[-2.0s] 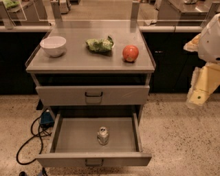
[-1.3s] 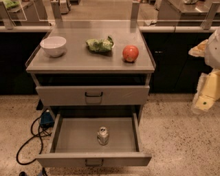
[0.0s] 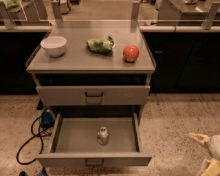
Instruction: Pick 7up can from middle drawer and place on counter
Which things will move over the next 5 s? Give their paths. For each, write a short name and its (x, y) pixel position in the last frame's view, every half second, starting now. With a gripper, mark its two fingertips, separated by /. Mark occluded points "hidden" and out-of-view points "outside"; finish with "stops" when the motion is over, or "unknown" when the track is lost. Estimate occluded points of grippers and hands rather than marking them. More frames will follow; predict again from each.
robot gripper with yellow fingers: (199, 175)/(188, 135) (189, 173)/(176, 133) (180, 169)/(165, 131) (170, 166)/(157, 128) (159, 162)/(153, 125) (145, 157)/(148, 122) (126, 151)/(139, 118) (119, 139)/(137, 110) (118, 134)/(135, 107) (117, 129)/(133, 104) (114, 127)/(131, 102)

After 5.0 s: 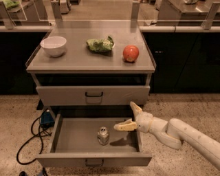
robot gripper with yellow fingers: (114, 127)/(131, 102) (111, 128)/(129, 104) (102, 133)/(119, 108) (97, 140)/(114, 115) (96, 143)/(113, 118) (92, 144)/(110, 117) (91, 142)/(110, 116) (88, 144)/(107, 119) (87, 144)/(106, 120) (91, 146)/(110, 122) (92, 145)/(110, 124)

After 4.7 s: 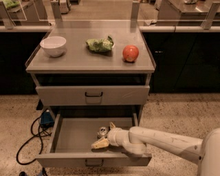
silver 7up can: (103, 136) (103, 136) (103, 136) (102, 136) (102, 136) (108, 127) (113, 119) (118, 107) (117, 95) (115, 91) (113, 85)
robot gripper with yellow fingers: (92, 146)/(111, 123) (92, 144)/(109, 124) (94, 141)/(106, 126) (95, 138)/(104, 127) (96, 137)/(104, 127) (101, 129)/(110, 118) (107, 121)/(116, 110) (111, 108)/(120, 98) (110, 96)/(121, 85) (108, 92)/(119, 81) (106, 86)/(117, 74)

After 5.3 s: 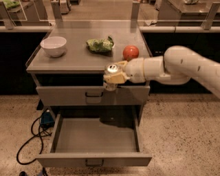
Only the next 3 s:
silver 7up can: (111, 77) (106, 49) (99, 44) (93, 48) (92, 47) stops
robot gripper with yellow fingers: (104, 78)/(115, 64) (98, 50)/(110, 33) (91, 44)/(102, 30) (86, 47)/(95, 35) (85, 45)/(94, 34) (85, 43)/(94, 32) (84, 43)/(93, 33)

